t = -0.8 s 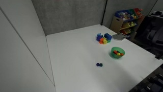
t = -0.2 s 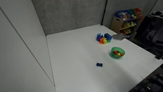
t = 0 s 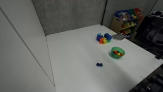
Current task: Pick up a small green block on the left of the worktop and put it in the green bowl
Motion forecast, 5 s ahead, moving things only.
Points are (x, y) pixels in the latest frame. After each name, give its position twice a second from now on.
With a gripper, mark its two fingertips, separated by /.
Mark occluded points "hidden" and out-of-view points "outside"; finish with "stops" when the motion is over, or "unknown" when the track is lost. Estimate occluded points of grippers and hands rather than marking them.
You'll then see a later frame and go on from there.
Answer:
gripper: outside/(162, 34) (151, 36)/(144, 40) (137, 43)/(130, 47) (128, 51)/(122, 55) (118, 53)/(113, 58) (114, 53)/(109, 57) (111, 55)/(107, 60) (106, 57)/(103, 63) (102, 60)/(99, 66) (100, 62)/(98, 67) (99, 62)/(98, 65)

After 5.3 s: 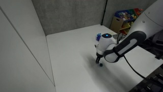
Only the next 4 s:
small dark blue block: (97, 62) (99, 55) (107, 47) (117, 44) (117, 49) (116, 53) stops
gripper: (98, 61)/(97, 63) (100, 53)/(98, 56) (107, 46)/(106, 47) (119, 43)/(117, 45) (126, 42)/(121, 45) (128, 44)/(121, 46) (133, 43)/(126, 45) (141, 35)/(132, 38) (147, 26)/(138, 28)

